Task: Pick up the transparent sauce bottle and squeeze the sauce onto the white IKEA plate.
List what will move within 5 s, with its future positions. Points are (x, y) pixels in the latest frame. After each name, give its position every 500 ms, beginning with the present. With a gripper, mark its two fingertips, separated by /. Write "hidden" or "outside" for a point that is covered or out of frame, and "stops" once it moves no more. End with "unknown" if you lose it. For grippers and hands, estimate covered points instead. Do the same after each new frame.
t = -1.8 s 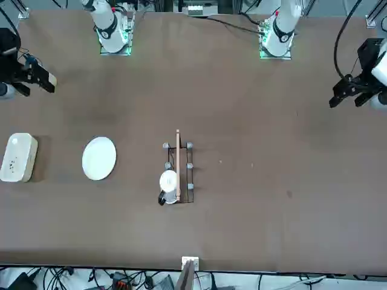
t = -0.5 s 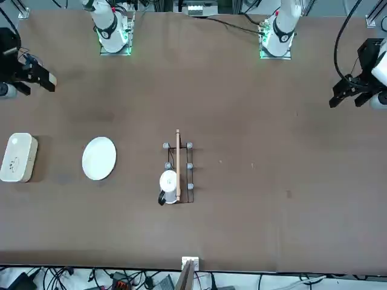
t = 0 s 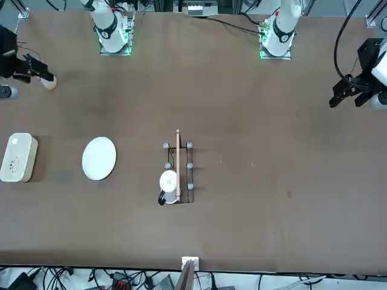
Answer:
left gripper: (53, 80)/(30, 82) (38, 77)/(30, 80) (42, 82)/(33, 85) (46, 88)/(36, 90) (52, 86)/(40, 91) (57, 77)/(42, 85) (55, 74)/(39, 84) (54, 72)/(38, 82) (53, 71)/(37, 81) (51, 70)/(37, 79) (49, 70)/(38, 79)

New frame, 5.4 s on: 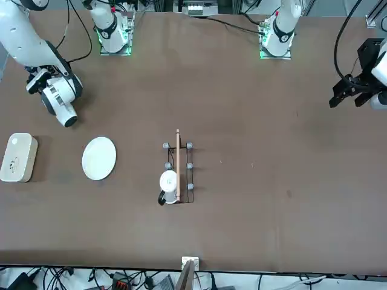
transparent sauce bottle with blue cap: (42, 73) (36, 84) (30, 97) (31, 115) (49, 127) (77, 132) (104, 138) (115, 139) (118, 142) (118, 145) (118, 141)
left gripper: (49, 70)/(38, 79) (43, 79)/(31, 90) (36, 91)/(25, 103) (36, 108)/(28, 122) (52, 119)/(46, 135) (77, 125)/(74, 140) (103, 130)/(102, 146) (111, 133)/(116, 148) (113, 135)/(121, 150) (114, 137)/(123, 153) (113, 134)/(123, 149)

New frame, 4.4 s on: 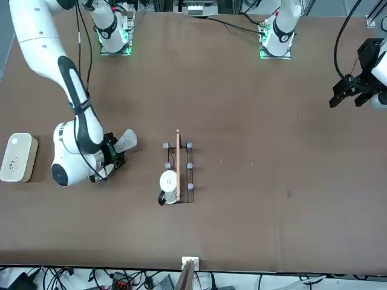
transparent sauce bottle with blue cap: (119, 146) (118, 142) (117, 138) (113, 136) (106, 135) (100, 134) (99, 139) (102, 147) (109, 153) (117, 153) (116, 153)
left gripper: (114, 138)/(123, 153) (113, 135)/(123, 150) (113, 131)/(122, 146) (107, 129)/(117, 145) (101, 128)/(111, 144) (94, 127)/(104, 143) (93, 132)/(104, 147) (96, 139)/(107, 154) (104, 145)/(113, 160) (113, 146)/(121, 161) (114, 145)/(119, 161)

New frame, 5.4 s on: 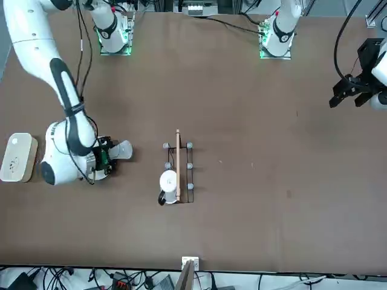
transparent sauce bottle with blue cap: (114, 152) (107, 153) (93, 149) (71, 143) (50, 136) (37, 115) (28, 89) (27, 69) (28, 62) (30, 63) (32, 65)
left gripper: (112, 144)/(115, 160) (106, 145)/(107, 162) (93, 142)/(91, 157) (73, 135)/(69, 150) (53, 128)/(47, 143) (43, 108)/(34, 122) (35, 84)/(24, 95) (33, 64)/(22, 75) (35, 57)/(24, 67) (37, 58)/(25, 69) (39, 59)/(26, 70)

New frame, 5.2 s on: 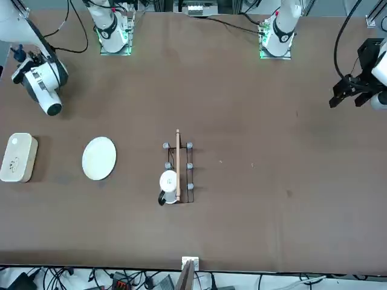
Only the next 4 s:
left gripper: (40, 60)/(27, 71) (47, 64)/(31, 76) (52, 82)/(34, 92) (59, 104)/(47, 117) (63, 116)/(60, 135) (59, 109)/(67, 132) (60, 108)/(75, 128) (56, 104)/(52, 111) (63, 108)/(44, 106)

